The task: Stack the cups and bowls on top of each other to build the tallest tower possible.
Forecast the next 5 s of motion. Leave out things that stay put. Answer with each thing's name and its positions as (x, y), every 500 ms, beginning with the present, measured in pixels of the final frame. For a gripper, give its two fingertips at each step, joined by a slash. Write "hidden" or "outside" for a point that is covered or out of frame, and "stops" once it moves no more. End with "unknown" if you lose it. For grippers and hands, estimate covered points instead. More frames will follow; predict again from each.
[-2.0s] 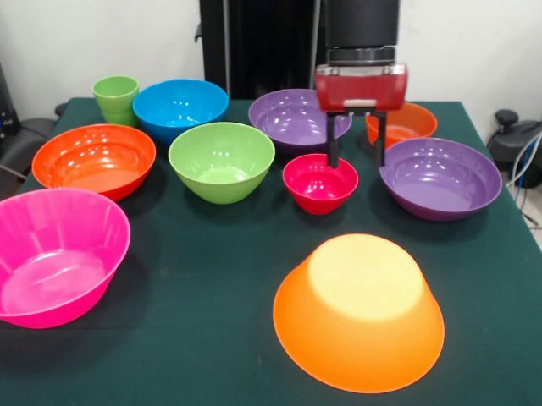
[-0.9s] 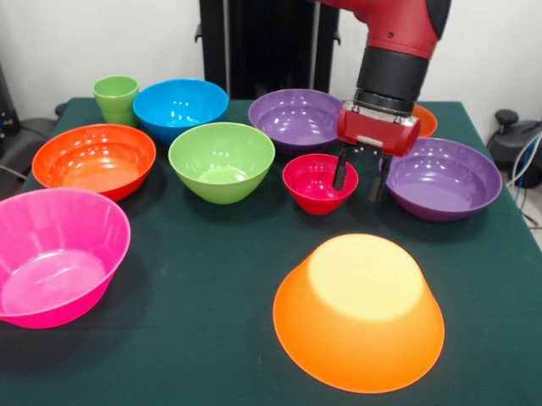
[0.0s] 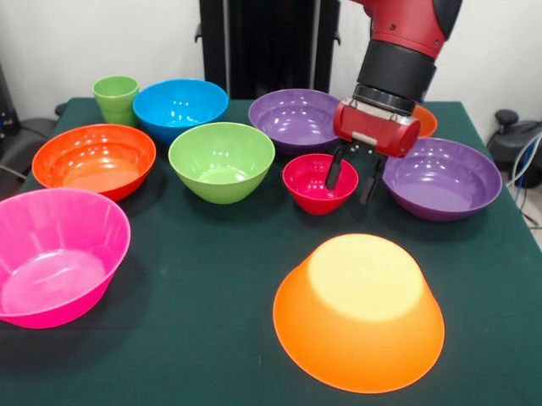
large orange plastic bowl: (359, 314) (359, 314) (359, 314) (359, 314) (360, 317) (362, 322) (361, 327) (357, 327) stops
gripper: (362, 201)/(336, 189) (367, 211)/(341, 199) (397, 221)/(369, 209) (411, 230)/(381, 218) (409, 248)/(381, 235) (418, 259)/(389, 245) (419, 263)/(390, 249) (403, 260)/(375, 245) (397, 253)/(368, 238) (399, 250)/(369, 234) (395, 242)/(367, 225)

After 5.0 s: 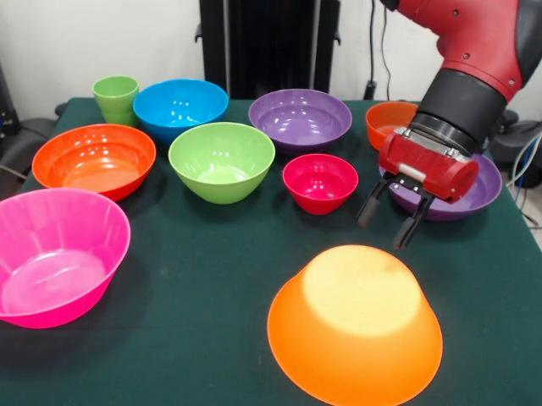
large orange plastic bowl: (355, 327) (355, 327) (355, 327) (355, 327) (355, 327) (355, 327) (344, 327) (338, 328) (334, 327) (328, 326) (322, 326)
gripper: (396, 242)/(368, 225) (416, 247)/(387, 229) (427, 257)/(398, 239) (442, 273)/(414, 254) (458, 292)/(431, 271) (456, 311)/(429, 289) (444, 311)/(419, 288) (436, 312)/(411, 289) (431, 310)/(406, 287) (415, 303)/(394, 279) (410, 304)/(389, 279)

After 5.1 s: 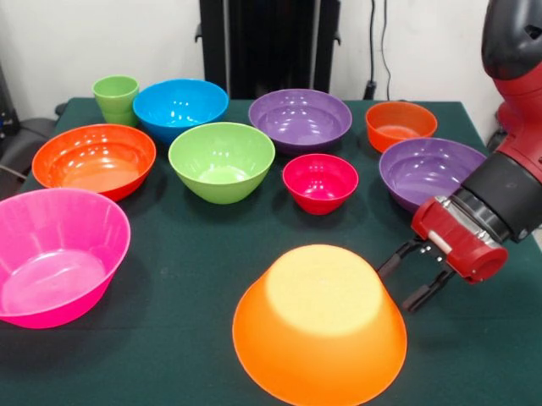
large orange plastic bowl: (320, 327) (303, 329) (283, 331) (270, 329) stops
gripper: (407, 304)/(386, 280) (387, 304)/(367, 280) (354, 299)/(338, 275) (339, 294)/(325, 270) (337, 297)/(323, 273) (349, 293)/(335, 272) (368, 271)/(350, 253) (376, 243)/(356, 226) (351, 217)/(331, 201) (314, 201)/(296, 186) (295, 200)/(277, 185)

